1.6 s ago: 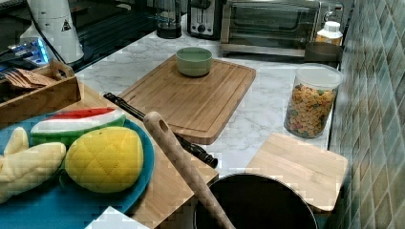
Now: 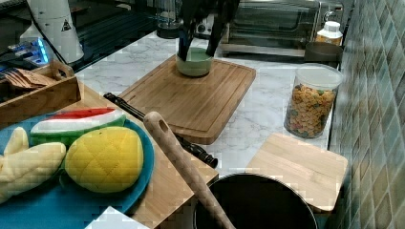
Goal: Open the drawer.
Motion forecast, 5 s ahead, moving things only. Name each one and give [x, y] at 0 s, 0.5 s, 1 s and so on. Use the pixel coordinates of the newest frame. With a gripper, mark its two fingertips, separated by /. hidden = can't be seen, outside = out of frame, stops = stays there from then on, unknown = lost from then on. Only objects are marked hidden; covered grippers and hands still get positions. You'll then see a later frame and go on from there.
black robot gripper: [182, 60]/[209, 56] [179, 89]/[211, 82] [165, 96]/[199, 91] [151, 103]/[187, 101] [154, 108]/[190, 105] [161, 113]/[196, 108] [168, 117]/[203, 111] [152, 120]/[190, 121] [146, 127]/[183, 133] [145, 128]/[181, 139] [147, 126]/[184, 137]

